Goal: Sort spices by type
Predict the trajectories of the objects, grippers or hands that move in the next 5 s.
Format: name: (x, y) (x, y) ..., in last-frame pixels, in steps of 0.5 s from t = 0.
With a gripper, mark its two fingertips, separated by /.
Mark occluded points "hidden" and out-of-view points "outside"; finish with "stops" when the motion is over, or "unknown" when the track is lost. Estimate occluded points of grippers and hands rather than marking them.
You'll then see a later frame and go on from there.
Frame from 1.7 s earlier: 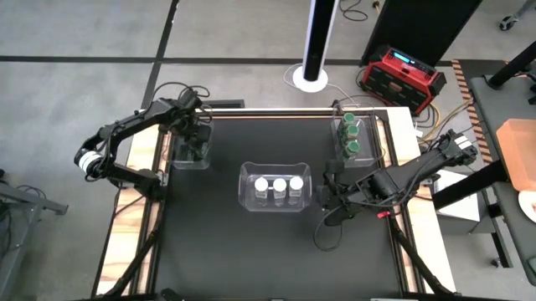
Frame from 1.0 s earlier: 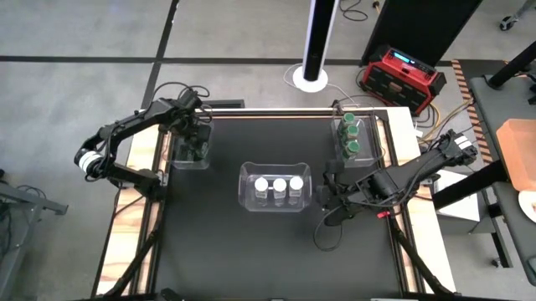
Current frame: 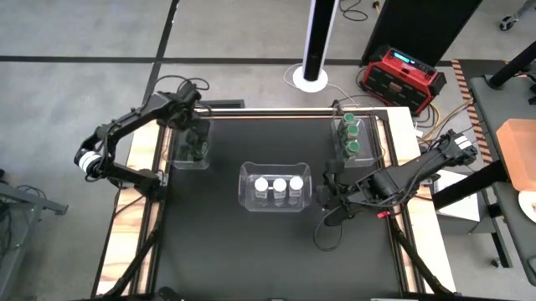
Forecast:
left gripper: (190, 137)/(207, 130) (196, 141)/(210, 130) (207, 151)/(219, 139) (229, 185)/(230, 177) (228, 164)/(227, 161) (214, 165)/(214, 163) (210, 171)/(210, 170) (212, 174)/(212, 172) (213, 175)/(213, 173) stops
right gripper: (314, 197)/(315, 192) (314, 197)/(315, 192) (312, 198)/(313, 194) (297, 206)/(297, 203) (306, 190)/(306, 187) (327, 181)/(327, 179) (346, 178)/(346, 177) (346, 182)/(346, 181) (342, 185)/(342, 183) stops

